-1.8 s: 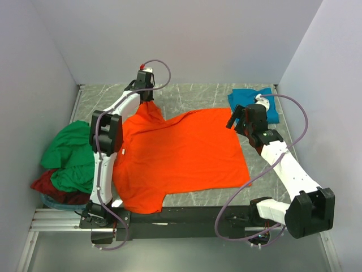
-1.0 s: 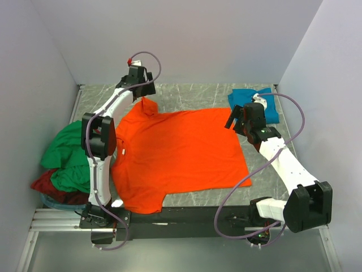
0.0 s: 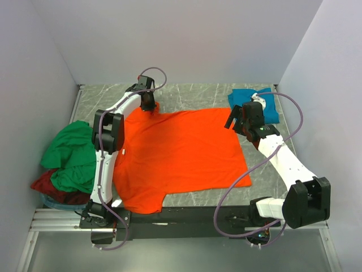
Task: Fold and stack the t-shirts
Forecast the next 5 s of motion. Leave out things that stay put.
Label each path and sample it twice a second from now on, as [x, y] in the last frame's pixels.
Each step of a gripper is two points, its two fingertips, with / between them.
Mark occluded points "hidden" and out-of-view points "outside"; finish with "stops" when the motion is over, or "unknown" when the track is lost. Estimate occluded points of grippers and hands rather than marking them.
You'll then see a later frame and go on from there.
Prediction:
robot's left gripper: [153, 110]/[153, 110] [157, 108]/[157, 108] [159, 105]/[173, 106] [151, 99]/[168, 98] [147, 101]/[162, 99] [144, 100]/[160, 98] [137, 97]/[152, 93] [135, 94]/[152, 90] [129, 125]/[146, 118] [129, 116]/[145, 110] [132, 113]/[148, 107]
robot's right gripper: [228, 123]/[244, 129] [227, 124]/[244, 130] [227, 124]/[244, 130] [227, 124]/[244, 130] [227, 125]/[243, 131] [227, 126]/[243, 132] [225, 125]/[242, 130] [224, 120]/[241, 126] [218, 130]/[234, 135] [212, 115]/[228, 118] [209, 118]/[224, 120]

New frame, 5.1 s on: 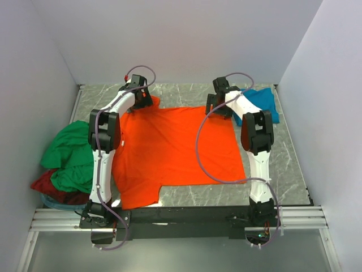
orange t-shirt: [173, 149] [173, 147] [173, 142] [173, 139] stops
robot's left gripper: [133, 112]/[148, 107] [133, 110]/[148, 104] [135, 104]/[150, 98] [132, 102]/[147, 95] [137, 158]/[153, 148] [138, 193]/[155, 181] [129, 197]/[140, 183] [131, 192]/[137, 185] [136, 186]/[136, 186] stops
robot's right gripper: [209, 117]/[224, 119] [211, 116]/[225, 120] [211, 110]/[225, 116] [213, 102]/[228, 108] [229, 130]/[245, 137] [234, 136]/[249, 144] [230, 139]/[246, 147] [230, 139]/[246, 147] [229, 142]/[245, 150] [231, 161]/[245, 171] [232, 169]/[242, 177]

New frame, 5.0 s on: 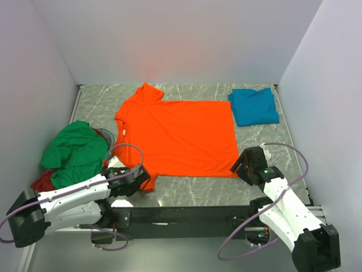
orange t-shirt: [173, 139] [173, 139] [173, 139] [173, 140] [173, 143] [173, 142] [173, 139] [173, 135] [173, 132] stops
robot's left gripper: [136, 186]/[136, 186] [135, 186]/[136, 185] [135, 185]/[135, 184] [134, 188]/[134, 188] [135, 197]/[135, 197] [137, 182]/[137, 182] [137, 160]/[137, 160] [138, 145]/[138, 145] [140, 133]/[141, 133] [144, 122]/[145, 122] [145, 114]/[157, 118]
robot's right gripper: [232, 169]/[242, 177] [233, 172]/[241, 179] [235, 174]/[236, 175] [237, 175]/[237, 176] [238, 179]/[238, 179] [238, 176]/[238, 176] [236, 162]/[236, 162] [236, 152]/[236, 152] [239, 146]/[239, 146] [238, 141]/[238, 141] [230, 139]/[240, 144]

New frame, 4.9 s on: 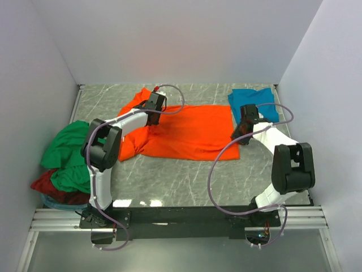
orange t-shirt: [174, 130] [174, 130] [174, 130] [174, 130] [179, 134] [181, 138] stops
robot's left gripper: [147, 118]/[153, 120] [131, 120]/[150, 119] [124, 150]/[142, 143] [126, 155]/[143, 146] [123, 164]/[140, 154] [121, 171]/[137, 160] [127, 150]/[144, 140] [140, 139]/[150, 133] [141, 139]/[148, 135] [145, 134]/[145, 134] [146, 129]/[146, 129]
robot's right gripper: [233, 140]/[238, 143] [232, 136]/[246, 144] [232, 152]/[242, 157] [236, 158]/[236, 158] [246, 161]/[246, 161] [247, 159]/[254, 164] [243, 146]/[256, 154] [238, 144]/[251, 152] stops

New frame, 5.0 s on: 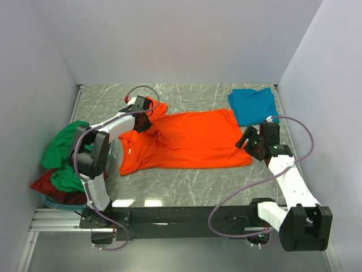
orange t-shirt: [181, 139] [181, 138] [181, 138] [181, 138] [181, 138] [180, 139] [178, 142] [178, 142] [180, 144] [182, 150] [183, 150]
robot's left gripper: [146, 129]/[146, 129] [148, 120]/[148, 120] [141, 125]/[156, 120] [133, 136]/[150, 128] [132, 163]/[148, 153] [128, 165]/[143, 154] [123, 167]/[139, 156] [138, 158]/[154, 149] [144, 164]/[161, 156] [141, 158]/[159, 150] [131, 111]/[148, 102]
robot's right gripper: [236, 144]/[249, 152] [236, 144]/[249, 152] [236, 145]/[249, 153] [236, 146]/[249, 154] [226, 154]/[240, 161] [231, 158]/[245, 164] [233, 156]/[248, 163] [217, 152]/[231, 156] [223, 160]/[238, 164] [230, 160]/[245, 166] [236, 131]/[253, 140]

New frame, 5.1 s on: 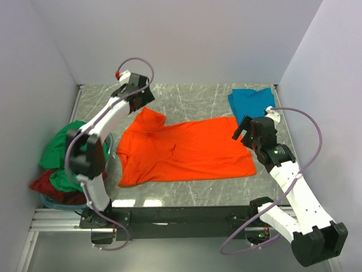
robot's left gripper: [132, 109]/[148, 100] [136, 108]/[150, 104] [143, 110]/[147, 109] [144, 114]/[144, 114] [147, 112]/[147, 112] [146, 113]/[146, 113] [146, 113]/[146, 113] [146, 113]/[146, 113] [146, 112]/[146, 112] [144, 114]/[144, 114] [142, 119]/[142, 119]
robot's right gripper: [236, 132]/[253, 140] [233, 137]/[251, 144] [233, 137]/[250, 145] [232, 137]/[249, 144] [221, 108]/[236, 113] [226, 113]/[238, 116] [227, 117]/[239, 120] [222, 118]/[233, 123] [225, 121]/[229, 123] [228, 123]/[228, 123] [228, 126]/[228, 126]

